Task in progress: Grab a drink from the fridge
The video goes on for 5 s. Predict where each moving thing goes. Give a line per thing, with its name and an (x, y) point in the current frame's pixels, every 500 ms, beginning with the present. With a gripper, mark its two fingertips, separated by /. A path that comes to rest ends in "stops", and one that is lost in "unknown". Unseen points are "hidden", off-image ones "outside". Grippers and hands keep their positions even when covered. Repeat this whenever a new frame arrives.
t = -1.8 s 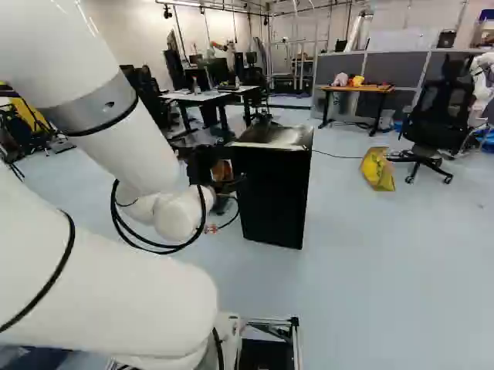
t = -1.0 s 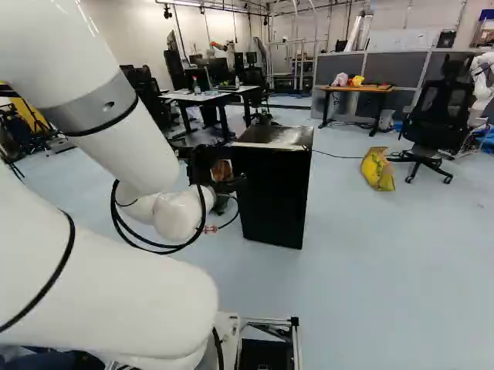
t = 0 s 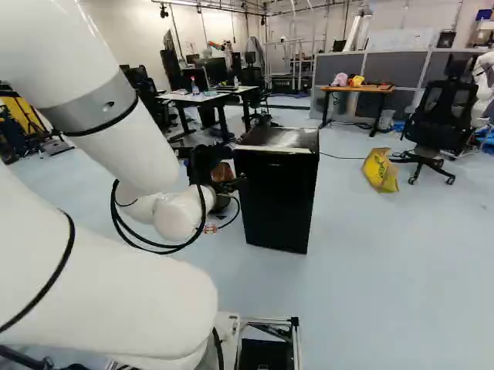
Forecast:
black mini fridge door: (276, 200) (269, 200) (266, 202) (265, 203) (267, 204) (270, 206) stops
black gripper with orange fingertips: (211, 171)/(245, 177) (211, 171)/(245, 177) (211, 171)/(245, 177) (211, 171)/(245, 176) (210, 170)/(244, 176) (210, 170)/(243, 175) (208, 168)/(242, 173) (205, 164)/(238, 169) stops

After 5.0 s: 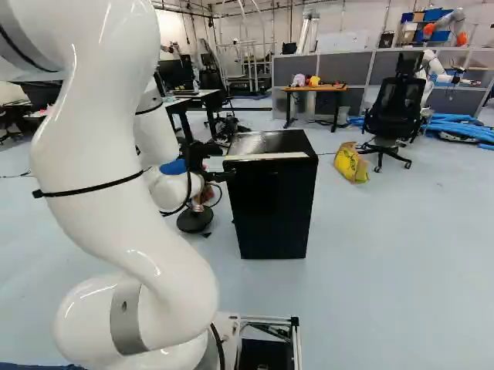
black gripper with orange fingertips: (205, 163)/(235, 170) (207, 164)/(235, 171) (210, 165)/(236, 173) (214, 165)/(238, 174) (217, 164)/(239, 174) (220, 163)/(240, 174) (223, 163)/(241, 175) stops

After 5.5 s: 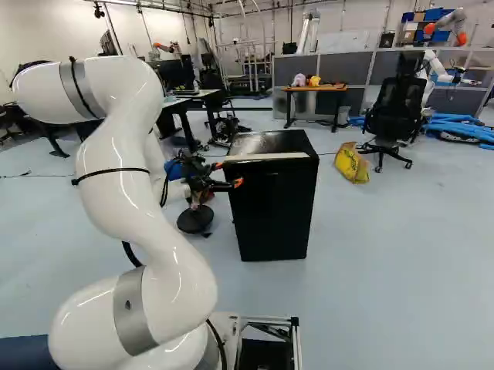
black mini fridge door: (272, 208) (272, 211) (272, 213) (272, 216) (273, 219) (276, 223) (280, 227) (287, 231) (294, 234) (299, 236) (307, 238)
black gripper with orange fingertips: (227, 163)/(242, 180) (229, 166)/(244, 183) (229, 170)/(245, 188) (230, 176)/(246, 196) (232, 182)/(249, 204) (240, 188)/(253, 213) (254, 195)/(260, 223) (269, 201)/(267, 232) (283, 206)/(271, 241) (296, 211)/(276, 245) (308, 210)/(283, 241)

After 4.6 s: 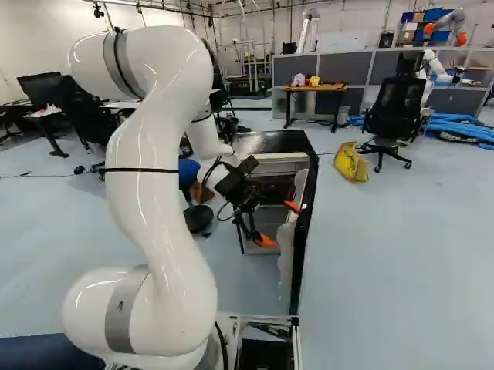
black mini fridge door: (300, 237) (309, 238) (318, 240) (326, 242) (336, 241) (345, 241) stops
black gripper with orange fingertips: (299, 212)/(277, 245) (311, 210)/(285, 239) (323, 208)/(293, 234) (335, 206)/(300, 228) (349, 203)/(314, 225) (364, 200)/(328, 223) (369, 192)/(341, 223) (364, 181)/(351, 217) (354, 171)/(355, 206) (338, 164)/(350, 195) (315, 161)/(335, 188)

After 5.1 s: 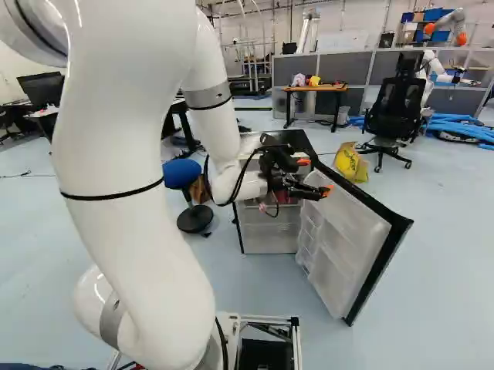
black gripper with orange fingertips: (310, 161)/(332, 187) (292, 167)/(318, 188) (274, 172)/(304, 188) (257, 178)/(289, 189) (240, 184)/(272, 190) (236, 189)/(268, 193) (239, 192)/(270, 195) (242, 195)/(271, 197) (244, 196)/(272, 198) stops

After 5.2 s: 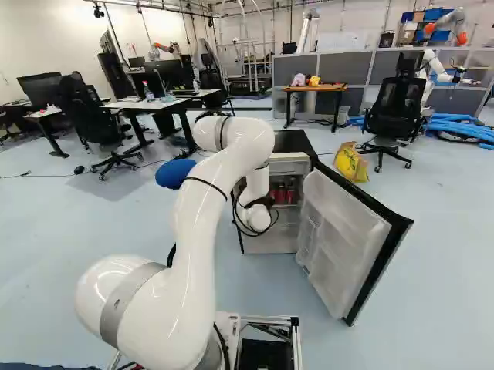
black gripper with orange fingertips: (246, 193)/(272, 195) (246, 193)/(272, 195) (246, 193)/(272, 195) (246, 193)/(272, 195) (246, 193)/(272, 195) (245, 192)/(271, 193) (245, 191)/(270, 192) (245, 191)/(269, 193) (246, 191)/(266, 192) (248, 192)/(262, 192) (250, 192)/(260, 193)

